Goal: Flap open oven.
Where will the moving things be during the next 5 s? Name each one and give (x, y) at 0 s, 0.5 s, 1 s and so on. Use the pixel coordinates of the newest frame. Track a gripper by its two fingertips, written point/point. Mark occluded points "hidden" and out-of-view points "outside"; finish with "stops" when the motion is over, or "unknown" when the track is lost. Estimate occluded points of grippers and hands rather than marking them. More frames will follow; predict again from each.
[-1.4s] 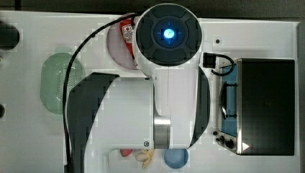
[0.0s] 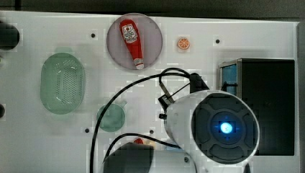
blue oven door with black handle: (229, 99) (229, 99) (229, 99) (229, 99) (229, 99) (229, 99) (227, 99) (218, 99) (208, 99) (203, 99) (202, 98)
gripper: (178, 123)/(172, 114) (203, 116)/(195, 109) (226, 106)/(217, 103) (244, 110)/(236, 108) (240, 108)/(232, 106) (237, 105)/(229, 104) (232, 103)/(224, 103) (216, 100)/(208, 101) (196, 100)/(190, 101) (188, 104)/(182, 104) (185, 103)/(179, 103)

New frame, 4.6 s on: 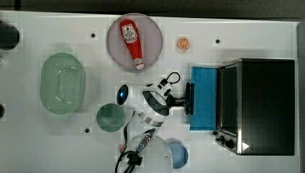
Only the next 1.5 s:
gripper: (187, 104)/(182, 105) (185, 103)/(179, 103) (180, 91)/(174, 87) (184, 93)/(177, 85)

